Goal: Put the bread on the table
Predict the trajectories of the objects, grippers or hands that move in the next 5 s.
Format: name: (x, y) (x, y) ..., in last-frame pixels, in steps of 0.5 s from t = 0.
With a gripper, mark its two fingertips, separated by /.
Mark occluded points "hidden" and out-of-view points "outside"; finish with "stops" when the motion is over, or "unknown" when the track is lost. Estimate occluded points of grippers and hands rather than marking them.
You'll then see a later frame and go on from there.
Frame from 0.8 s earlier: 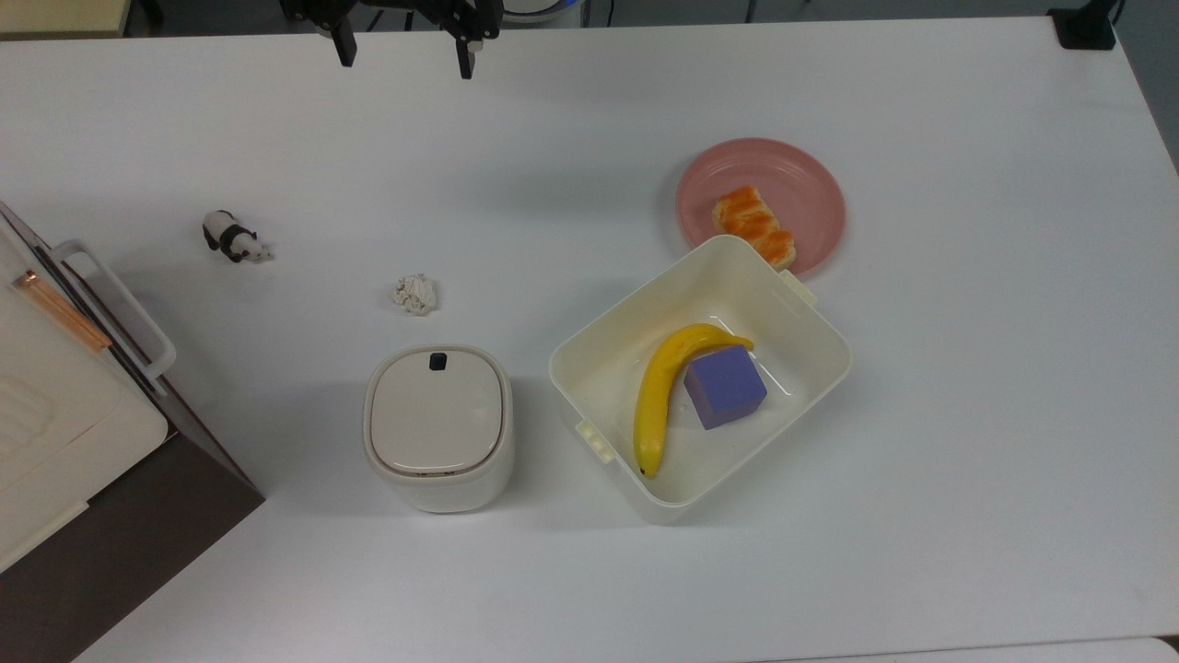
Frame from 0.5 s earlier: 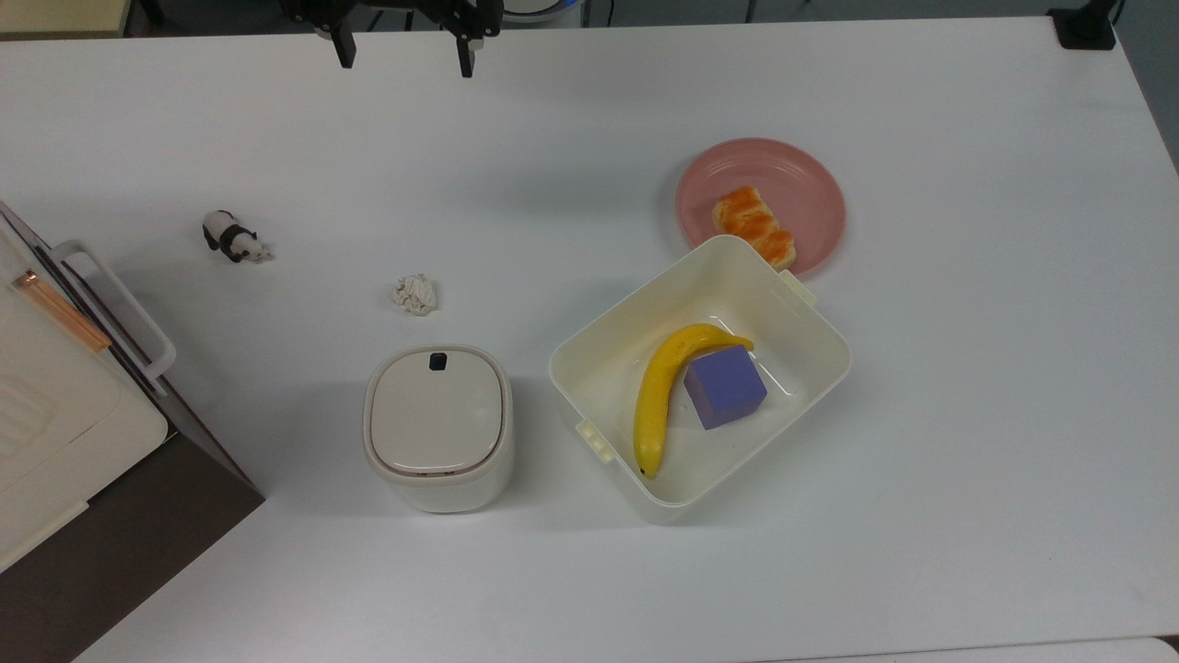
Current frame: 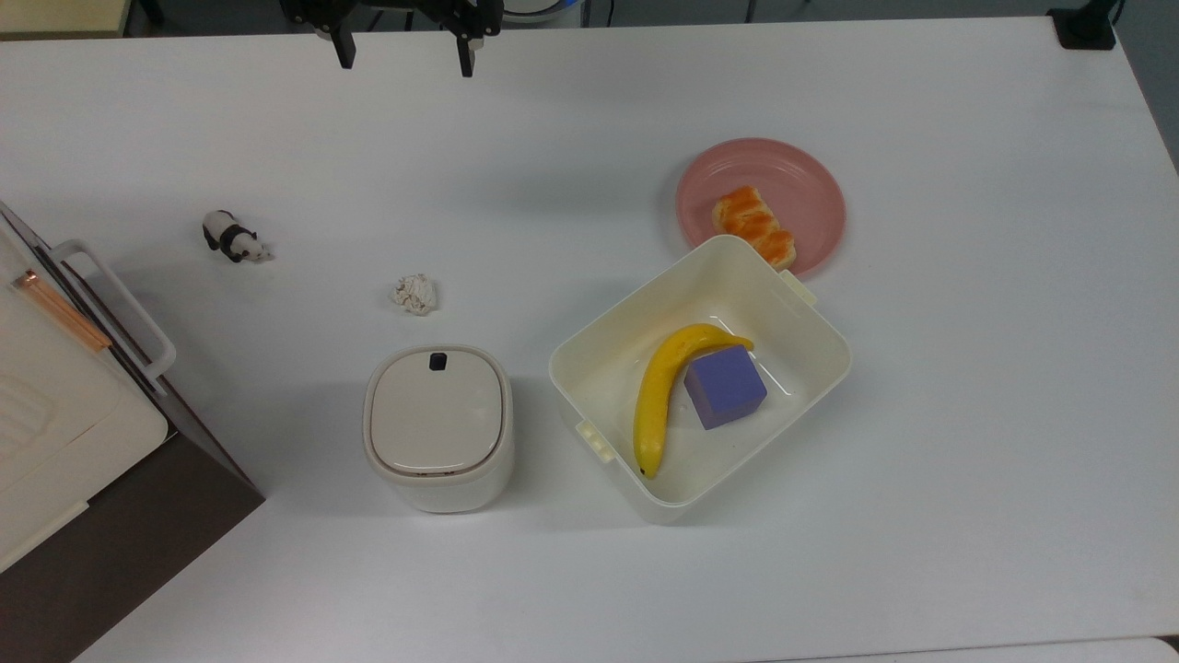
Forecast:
gripper: (353, 60)/(462, 68) (354, 61)/(462, 69) (356, 64)/(464, 71) (378, 73)/(484, 77) (378, 74)/(483, 78) (404, 80)/(508, 78) (565, 148)/(651, 134) (653, 163)/(722, 149) (696, 198)/(762, 186) (726, 202)/(789, 191) (719, 218)/(780, 207)

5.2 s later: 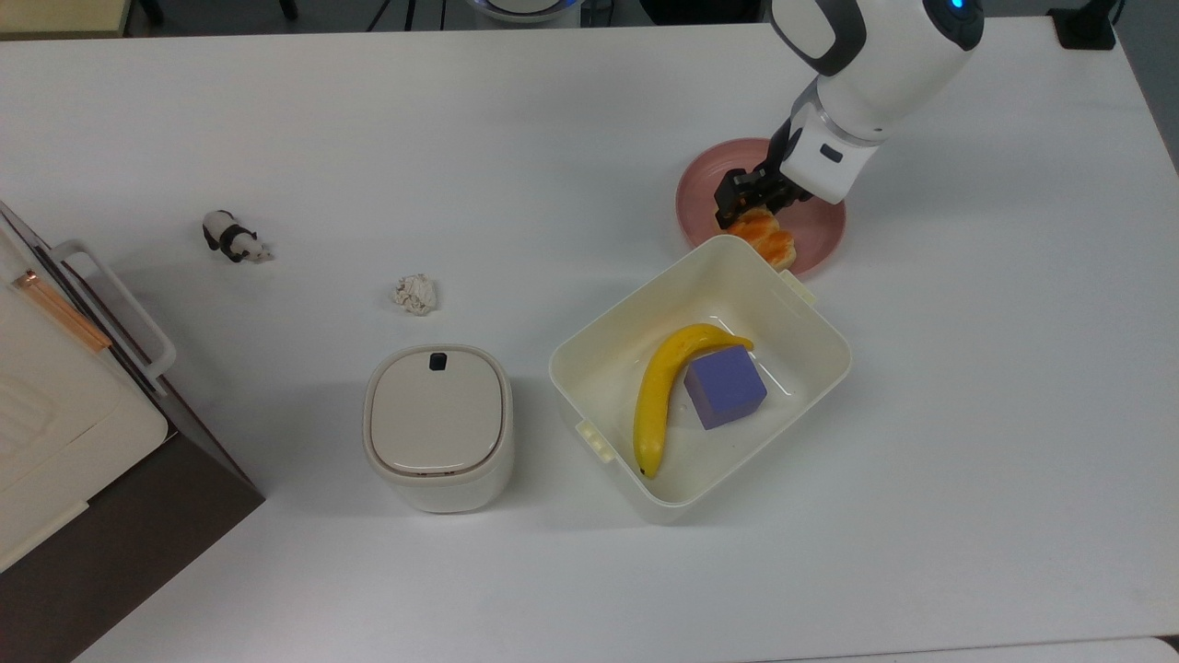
golden bread roll: (755, 228) (747, 208) (700, 146) (603, 138) (543, 222) (527, 255) (552, 249) (566, 246) stops
gripper: (725, 221)/(765, 214) (739, 221)/(746, 219) (690, 96)/(697, 93) (563, 112)/(571, 110) (507, 218)/(515, 217) (505, 232)/(512, 230) (543, 229)/(554, 226) (516, 230)/(580, 213) (458, 189)/(544, 176) (391, 139)/(492, 129) (378, 123)/(482, 121)

